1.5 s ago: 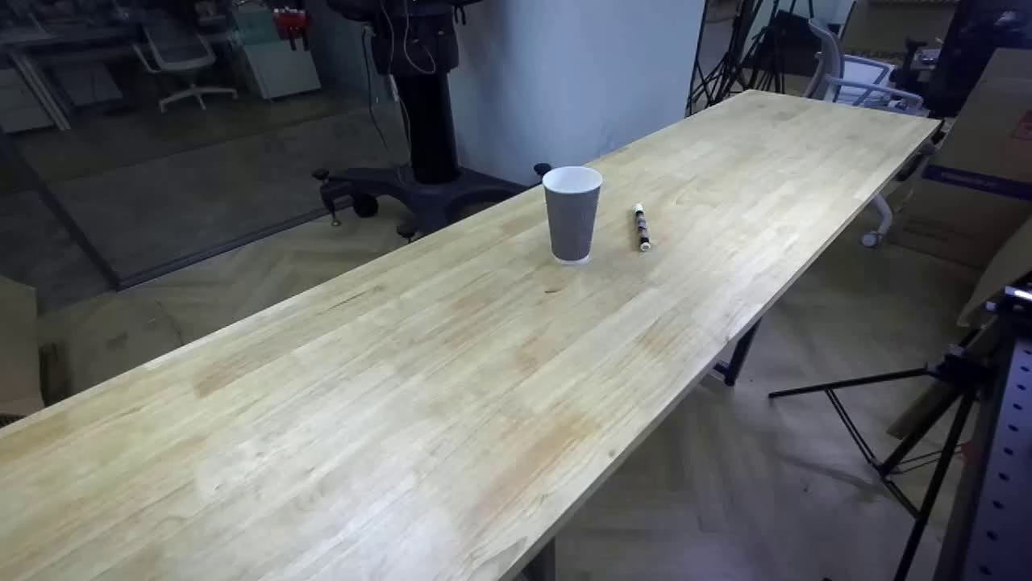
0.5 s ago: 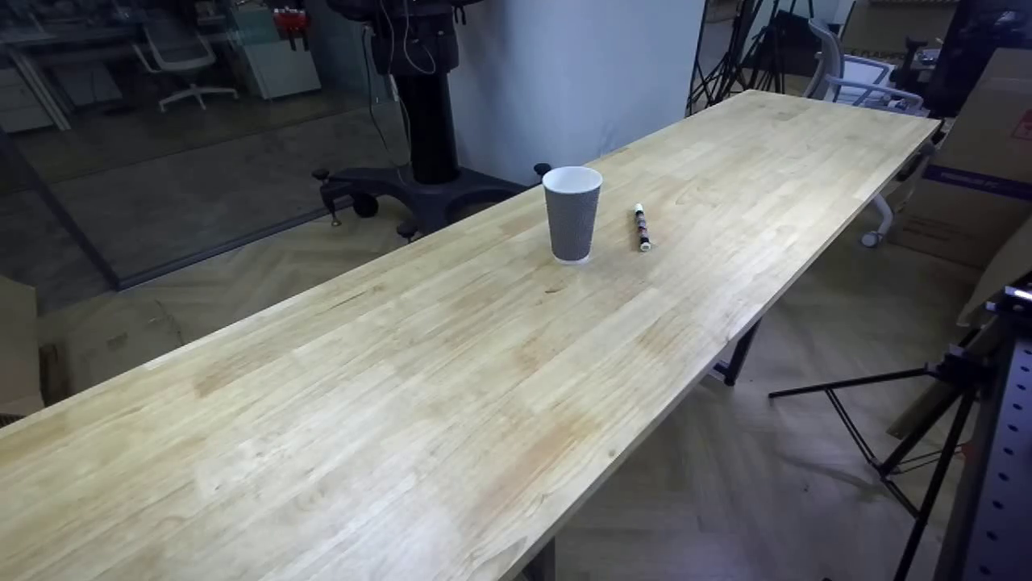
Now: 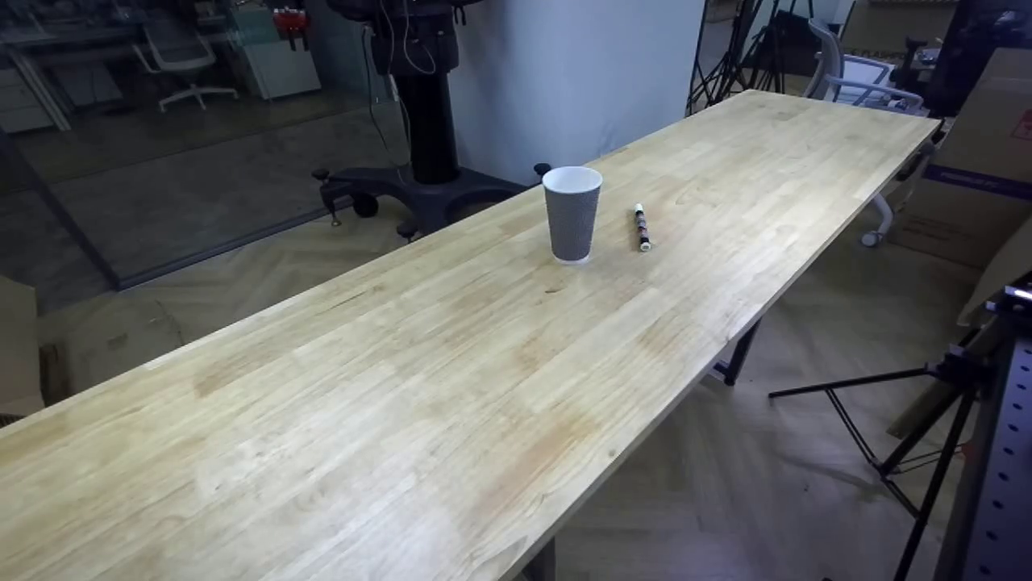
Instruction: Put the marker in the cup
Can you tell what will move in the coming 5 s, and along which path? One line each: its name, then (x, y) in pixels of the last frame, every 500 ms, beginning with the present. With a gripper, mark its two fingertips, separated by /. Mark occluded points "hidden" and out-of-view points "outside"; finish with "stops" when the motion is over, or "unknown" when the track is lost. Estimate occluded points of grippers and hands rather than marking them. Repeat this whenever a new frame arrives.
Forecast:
gripper: outside outside (788, 13)/(717, 14) (783, 55)/(712, 55) (740, 103)/(676, 108) (713, 121)/(651, 126) (716, 157)/(657, 156) (716, 183)/(662, 183) (694, 191)/(642, 195) (679, 200)/(630, 204) (666, 210)/(619, 215)

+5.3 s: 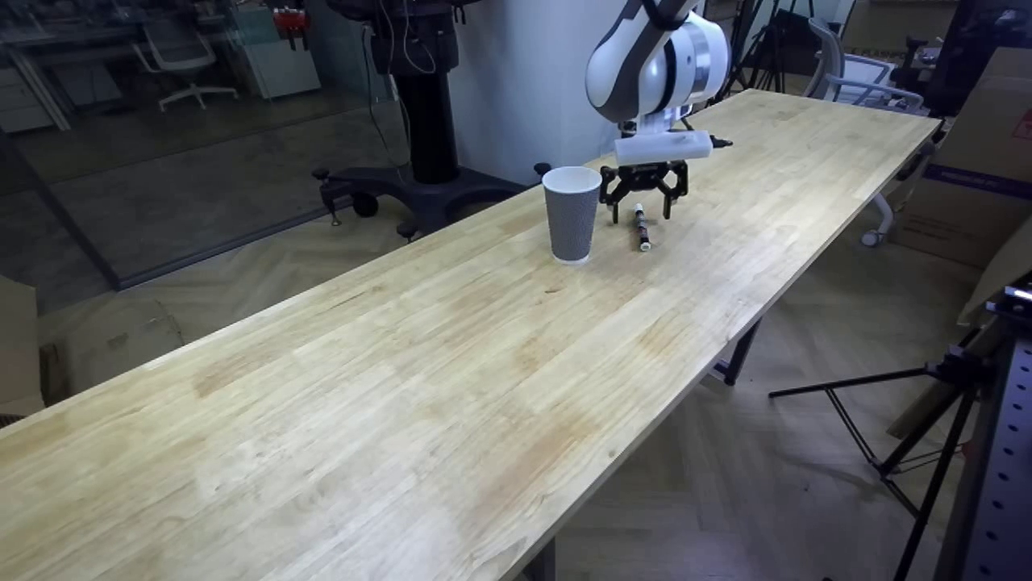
black and white marker: (642, 228) (637, 228) (636, 223) (646, 185) (641, 130) (618, 92) (598, 105) (581, 115) (574, 116) (578, 125) (587, 143)
gripper: (665, 216)/(619, 221) (646, 220)/(622, 222) (637, 218)/(629, 219) (650, 178)/(641, 179) (652, 106)/(642, 107) (617, 69)/(606, 71) (607, 76)/(596, 79) (570, 93)/(560, 96) (562, 79)/(551, 82) (578, 93)/(567, 95) (593, 105)/(579, 106)

